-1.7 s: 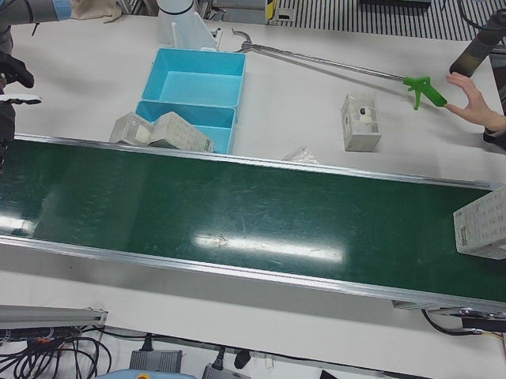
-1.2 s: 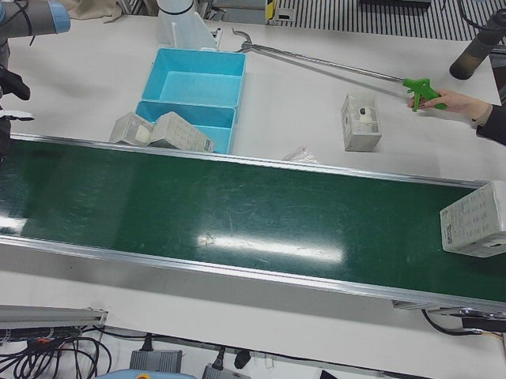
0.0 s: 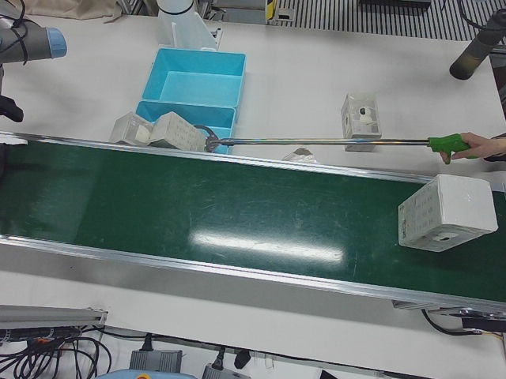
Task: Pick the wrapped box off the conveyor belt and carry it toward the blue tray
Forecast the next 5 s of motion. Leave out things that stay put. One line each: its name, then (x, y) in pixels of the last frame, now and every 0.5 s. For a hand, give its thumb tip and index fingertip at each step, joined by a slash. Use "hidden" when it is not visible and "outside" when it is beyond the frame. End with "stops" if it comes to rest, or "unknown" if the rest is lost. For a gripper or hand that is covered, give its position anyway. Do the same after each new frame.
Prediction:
large wrapped white box: (445, 213) (425, 211) (405, 209) (386, 207) (367, 204) (348, 202) (328, 200) (309, 198) (289, 195) (265, 193) (243, 191)
wrapped white printed box: (180, 136) (259, 127) (338, 118) (398, 122) (431, 145) (465, 167) (469, 169) (456, 159) (443, 148) (436, 155) (432, 160)
metal grabber tool with green handle: (332, 142) (397, 115) (462, 87) (479, 71) (428, 71) (378, 70) (360, 70) stops
left robot hand: (26, 142)/(0, 189) (23, 139)/(0, 189) (19, 135)/(0, 189) (22, 132)/(2, 189) (32, 130)/(6, 187) (42, 127)/(10, 185) (44, 126)/(10, 185) (40, 124)/(7, 187) (37, 123)/(4, 188) stops
human hand on the right: (452, 157)/(445, 162) outside outside outside outside (420, 156)/(410, 152) (429, 156)/(419, 145) (444, 158)/(435, 135) (459, 159)/(451, 125) (457, 164)/(440, 134) (455, 167)/(432, 140)

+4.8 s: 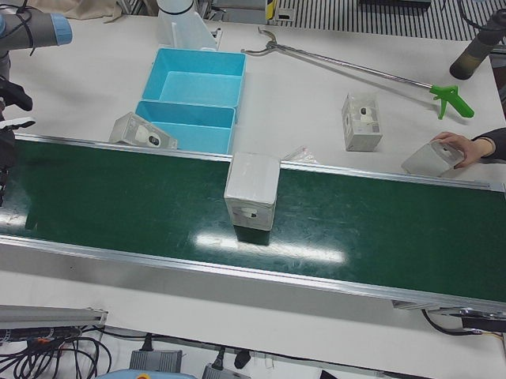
large wrapped white box: (252, 192) (232, 189) (212, 187) (192, 185) (174, 182) (156, 180) (138, 178) (120, 176) (103, 174) (86, 173) (70, 171)
wrapped white printed box: (432, 160) (432, 160) (432, 160) (432, 160) (432, 160) (432, 160) (432, 160) (432, 160) (434, 156) (437, 149) (437, 144)
human hand on the right: (455, 167)/(432, 141) (455, 167)/(432, 140) (455, 167)/(432, 140) (455, 167)/(432, 140) (455, 167)/(432, 140) (455, 167)/(432, 140) (455, 167)/(432, 140) (455, 167)/(432, 140) (455, 164)/(435, 135) (456, 158)/(439, 129) (455, 154)/(442, 125)

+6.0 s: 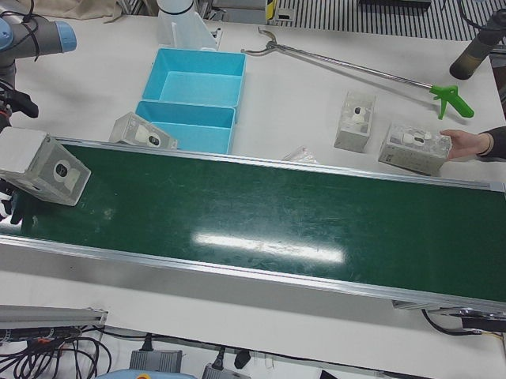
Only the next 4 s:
large wrapped white box: (40, 167) (32, 165) (52, 136) (79, 99) (105, 63) (130, 59) (154, 55) (178, 82) (203, 115)
left robot hand: (46, 136)/(10, 197) (46, 137)/(11, 198) (55, 114)/(32, 161) (67, 86)/(59, 115) (80, 58)/(85, 70) (106, 53)/(113, 69) (133, 49)/(140, 67) (144, 39)/(148, 73) (152, 28)/(152, 80)
human hand on the right: (446, 159)/(440, 133) (456, 156)/(448, 133) (460, 158)/(449, 146) (462, 161)/(449, 161) (463, 165)/(448, 175) (466, 164)/(456, 177) (468, 164)/(464, 178) stops

